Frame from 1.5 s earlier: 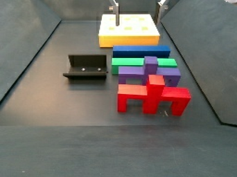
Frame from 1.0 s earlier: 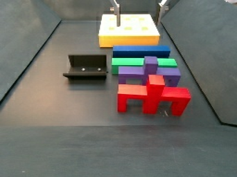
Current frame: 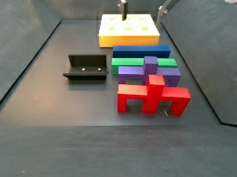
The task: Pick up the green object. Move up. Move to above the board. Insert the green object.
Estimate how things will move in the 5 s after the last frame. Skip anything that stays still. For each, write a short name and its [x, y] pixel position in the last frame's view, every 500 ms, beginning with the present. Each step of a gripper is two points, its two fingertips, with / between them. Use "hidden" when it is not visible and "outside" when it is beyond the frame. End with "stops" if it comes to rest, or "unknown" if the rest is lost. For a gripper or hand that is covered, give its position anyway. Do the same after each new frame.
gripper: [124, 19]/[155, 24] [134, 20]/[161, 28] [140, 28]/[160, 38] [145, 34]/[156, 47] [149, 39]/[153, 53] [151, 40]/[154, 55] [158, 45]/[161, 59] [159, 54]/[163, 69] [153, 55]/[157, 70] [151, 56]/[155, 71] [152, 51]/[156, 66]

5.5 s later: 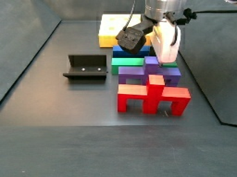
green bar: [144, 66] [144, 66] [144, 66] [144, 66] [142, 66] [143, 66] [144, 51] hidden hidden hidden hidden
gripper: [151, 56]/[156, 71] [151, 60]/[156, 75] [152, 63]/[155, 72] [152, 64]/[154, 71] [150, 63]/[153, 69] [151, 62]/[153, 69] [153, 48]/[156, 55] outside/[169, 5] outside outside outside

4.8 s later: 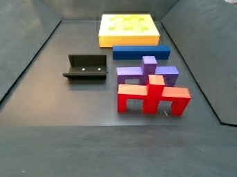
green bar: hidden hidden hidden hidden hidden hidden [134, 8] [138, 17] [139, 21] stops
gripper: outside outside outside outside outside outside [128, 3]/[137, 3] [131, 13]/[140, 12] [132, 17]/[140, 16] [132, 17]/[140, 16] [130, 18]/[138, 17]

